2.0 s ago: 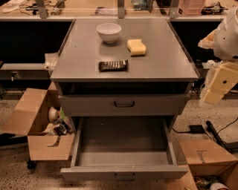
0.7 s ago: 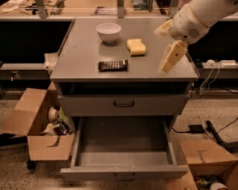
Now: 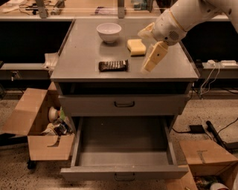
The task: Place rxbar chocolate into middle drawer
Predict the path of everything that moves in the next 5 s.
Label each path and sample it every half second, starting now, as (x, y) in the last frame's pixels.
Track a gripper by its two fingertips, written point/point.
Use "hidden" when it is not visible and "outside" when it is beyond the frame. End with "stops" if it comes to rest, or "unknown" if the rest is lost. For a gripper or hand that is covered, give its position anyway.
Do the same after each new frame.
black rxbar chocolate bar: (113, 66) (113, 66) (113, 66) (113, 66) (113, 66) (113, 66) (113, 66) (115, 65) (117, 64) (118, 57) (118, 54)
robot gripper with yellow fingers: (144, 71)/(139, 34) (133, 69)/(130, 36) (122, 69)/(120, 39) (113, 72)/(114, 45) (109, 75)/(111, 50) (110, 74)/(113, 52) (109, 71)/(114, 54) (110, 68)/(114, 55) (112, 67)/(113, 57) (113, 60)/(114, 49) (112, 58)/(113, 46)

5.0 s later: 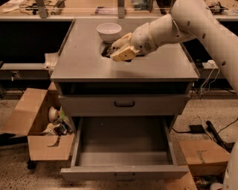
black rxbar chocolate bar: (118, 54) (122, 69) (127, 92) (131, 111) (129, 117) (135, 131) (143, 143) (144, 144) (144, 144) (142, 145) (140, 148)
robot gripper with yellow fingers: (112, 58)/(113, 46) (117, 74)/(116, 61) (121, 98)/(119, 84) (124, 116)/(121, 102) (123, 122)/(119, 109) (128, 135)/(127, 122) (135, 147)/(137, 135) (138, 147)/(140, 137) (138, 147)/(140, 137) (136, 147)/(139, 139) (137, 152)/(140, 135)

